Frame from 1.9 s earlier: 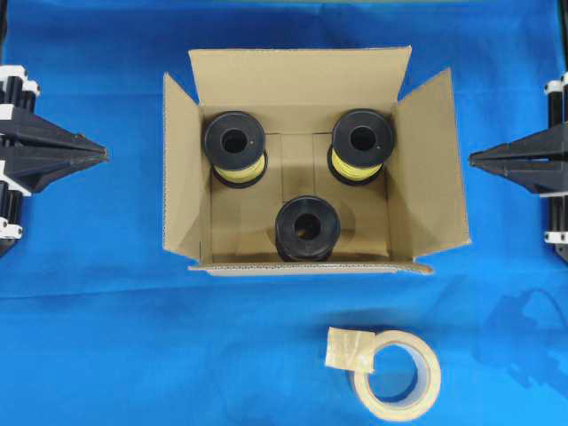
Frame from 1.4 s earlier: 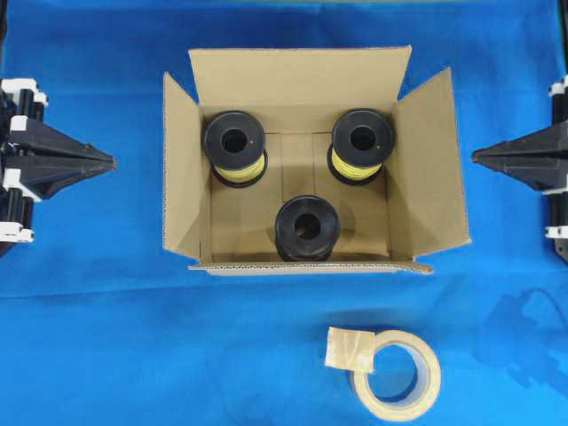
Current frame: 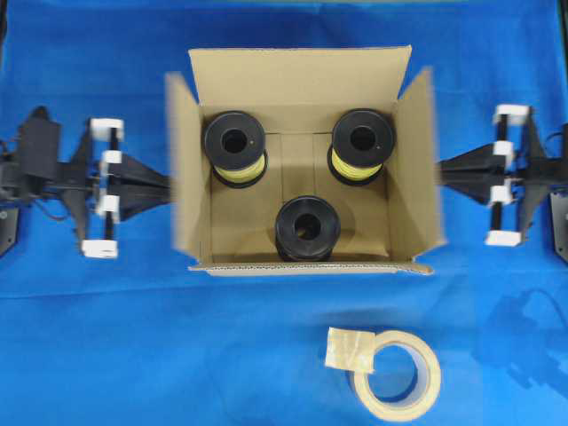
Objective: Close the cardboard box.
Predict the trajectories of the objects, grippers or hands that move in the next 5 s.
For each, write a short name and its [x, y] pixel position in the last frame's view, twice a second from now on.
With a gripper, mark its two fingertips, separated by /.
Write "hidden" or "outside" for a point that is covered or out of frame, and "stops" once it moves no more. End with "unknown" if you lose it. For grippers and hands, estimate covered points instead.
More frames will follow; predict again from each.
cardboard box: [305, 162] [303, 160] [303, 160] [302, 156] [302, 151] stops
robot's left gripper: [184, 191]/[184, 195] [224, 175]/[224, 179] [252, 183]/[252, 186] [284, 159]/[284, 162] [322, 97]/[323, 101] stops
robot's right gripper: [425, 177]/[426, 171] [364, 187]/[364, 180] [356, 192]/[356, 186] [353, 193]/[353, 187] [352, 195]/[353, 188] [351, 194]/[352, 188] [348, 198]/[348, 191] [383, 232]/[382, 224] [414, 350]/[410, 341] [381, 282]/[379, 274] [375, 219]/[375, 212]

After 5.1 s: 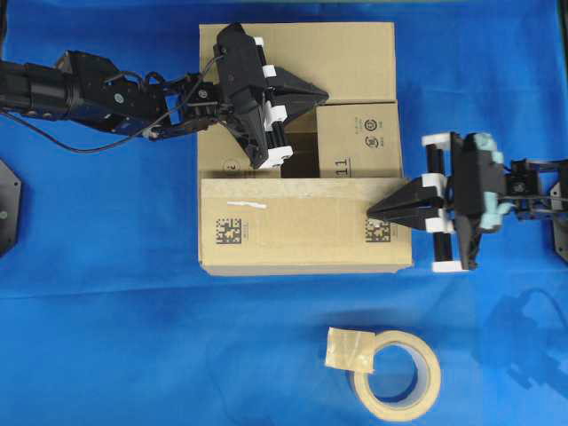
cardboard box: [302, 150] [302, 148] [302, 148] [302, 148] [302, 147] [302, 152] [303, 169] [303, 179] [303, 188] stops
robot's left gripper: [324, 98]/[325, 101] [322, 102]/[323, 105] [306, 34]/[307, 37] outside outside [290, 13]/[291, 17] [276, 63]/[277, 66] [252, 112]/[253, 116] [239, 147]/[240, 150] [242, 151]/[243, 154] [238, 158]/[239, 161]
robot's right gripper: [372, 218]/[372, 211] [368, 215]/[368, 209] [367, 214]/[367, 208] [366, 214]/[366, 207] [366, 213]/[366, 206] [365, 213]/[365, 207] [365, 213]/[365, 206] [364, 212]/[364, 205] [364, 212]/[364, 205] [359, 181]/[359, 174] [354, 179]/[355, 172]

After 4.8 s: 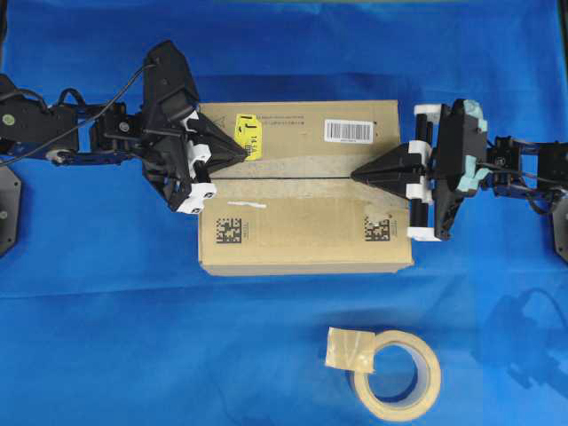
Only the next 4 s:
robot's left gripper: [242, 156]/[243, 159] [239, 168]/[240, 172] [253, 173]/[253, 177] stops

